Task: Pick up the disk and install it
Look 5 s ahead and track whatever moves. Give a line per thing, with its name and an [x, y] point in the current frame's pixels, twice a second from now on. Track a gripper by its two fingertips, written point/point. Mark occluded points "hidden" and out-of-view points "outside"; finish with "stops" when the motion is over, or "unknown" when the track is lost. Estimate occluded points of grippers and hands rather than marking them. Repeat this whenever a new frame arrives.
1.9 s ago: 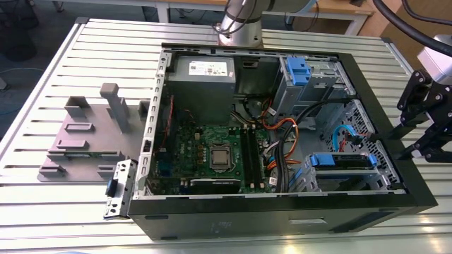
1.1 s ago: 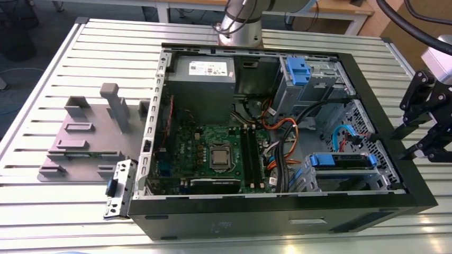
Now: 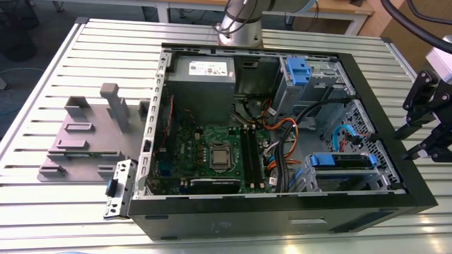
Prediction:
gripper: [398, 138]/[407, 156] [399, 138]/[408, 156] [400, 138]/[409, 156] [401, 138]/[410, 156] [402, 138]/[411, 156] [402, 138]/[411, 156] [403, 138]/[412, 156] [404, 138]/[413, 156] stops

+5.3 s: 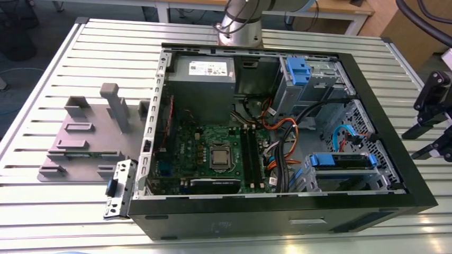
gripper: [408, 138]/[418, 156] [409, 138]/[418, 156] [410, 138]/[419, 156] [410, 137]/[420, 156] [410, 137]/[420, 156] [405, 137]/[415, 156] [396, 138]/[405, 156] [393, 137]/[401, 156] [391, 137]/[400, 156] [390, 137]/[399, 155] [389, 135]/[397, 153]

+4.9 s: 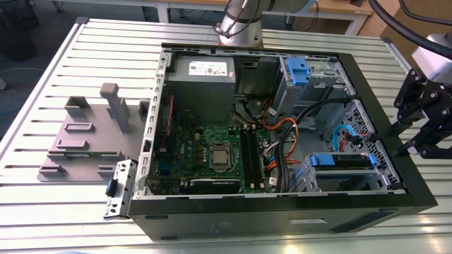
gripper: [389, 135]/[397, 153] [388, 133]/[396, 150] [386, 131]/[394, 149] [385, 131]/[393, 149] [383, 130]/[390, 148] [379, 127]/[386, 144] [375, 125]/[382, 141] [372, 125]/[379, 141] [370, 127]/[377, 143] [370, 127]/[377, 143] [371, 131]/[375, 140]

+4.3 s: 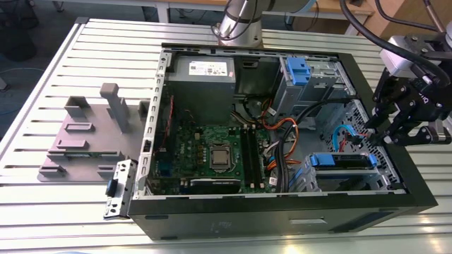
gripper: [370, 127]/[377, 143] [370, 128]/[376, 143] [372, 133]/[374, 137] [372, 133]/[374, 137] [371, 134]/[373, 137] [369, 136]/[370, 139] [369, 140]/[370, 144] [368, 144]/[369, 147] [366, 147]/[368, 151] [365, 149]/[366, 152] [363, 150]/[365, 153]

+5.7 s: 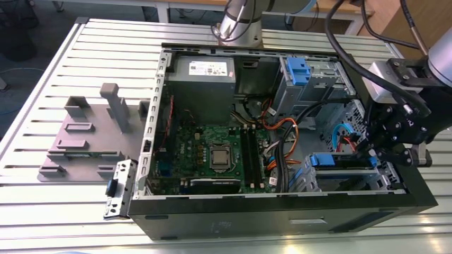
gripper: [361, 151]/[362, 155] [358, 153]/[359, 157] [356, 154]/[358, 158] [356, 154]/[357, 158] [355, 152]/[358, 160] [358, 149]/[361, 157] [360, 148]/[363, 156] [362, 150]/[362, 151] [364, 149]/[364, 149] [369, 144]/[369, 144] [376, 137]/[376, 137]

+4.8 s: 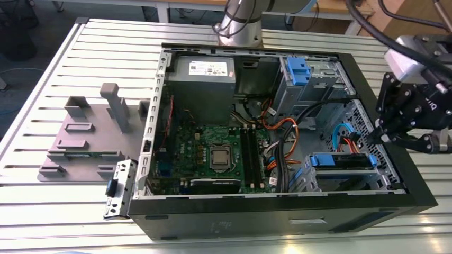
gripper: [374, 139]/[374, 139] [376, 137]/[377, 137] [376, 136]/[376, 137] [376, 136]/[376, 137] [375, 134]/[377, 138] [373, 129]/[379, 143] [372, 129]/[378, 144] [365, 131]/[371, 146] [359, 134]/[365, 148] stops

